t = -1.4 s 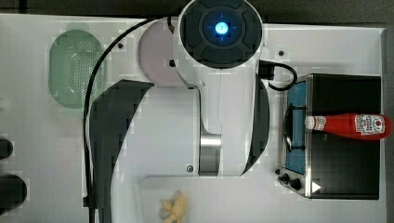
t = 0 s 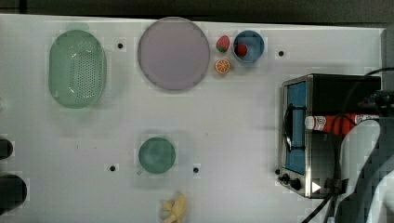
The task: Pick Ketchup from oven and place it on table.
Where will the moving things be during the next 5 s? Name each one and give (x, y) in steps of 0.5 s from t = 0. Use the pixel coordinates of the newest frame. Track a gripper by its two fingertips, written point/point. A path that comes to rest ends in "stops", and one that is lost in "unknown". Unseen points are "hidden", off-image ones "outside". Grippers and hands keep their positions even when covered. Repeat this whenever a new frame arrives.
red ketchup bottle: (351, 126) (351, 126) (351, 126) (346, 124) (327, 121) (256, 84) hidden hidden hidden hidden (199, 139)
gripper: (369, 144)/(366, 106) (380, 149)/(379, 114) (372, 152)/(377, 120) (368, 140)/(371, 116) (377, 134)/(378, 106) (296, 84)/(286, 54) (213, 102)/(199, 83) (212, 124)/(199, 108) (212, 134)/(200, 119) (219, 125)/(204, 104) (231, 102)/(212, 75)

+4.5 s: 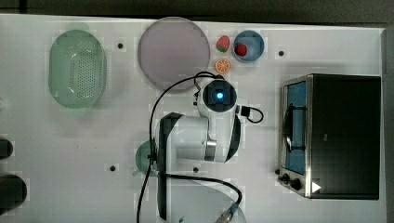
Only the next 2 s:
gripper: (219, 125)/(203, 104) (230, 104)/(212, 78) (237, 73)/(210, 34) (237, 78)/(211, 38) (230, 87)/(206, 54)

